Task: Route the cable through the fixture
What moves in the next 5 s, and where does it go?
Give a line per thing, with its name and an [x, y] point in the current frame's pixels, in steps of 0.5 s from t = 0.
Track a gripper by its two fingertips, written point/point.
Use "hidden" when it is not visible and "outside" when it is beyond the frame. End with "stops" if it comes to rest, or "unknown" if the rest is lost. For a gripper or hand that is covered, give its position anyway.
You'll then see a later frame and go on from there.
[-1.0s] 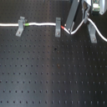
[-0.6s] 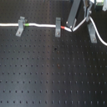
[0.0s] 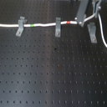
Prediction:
white cable with red and green tape: [59, 24] [59, 23] [59, 27] [58, 27] [58, 26] stops
robot gripper: [95, 15]/[96, 18] [98, 15]/[100, 17] [96, 21]/[98, 23] [93, 23]/[94, 25] [89, 25]/[91, 27] [87, 27]/[89, 29] [87, 28]/[88, 31] [88, 28]/[90, 31] [87, 29]/[89, 32] [85, 31]/[87, 33] [84, 32]/[85, 35]

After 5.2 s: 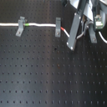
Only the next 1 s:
robot gripper: [83, 33]/[84, 35] [85, 33]/[86, 36] [86, 34]/[88, 37]

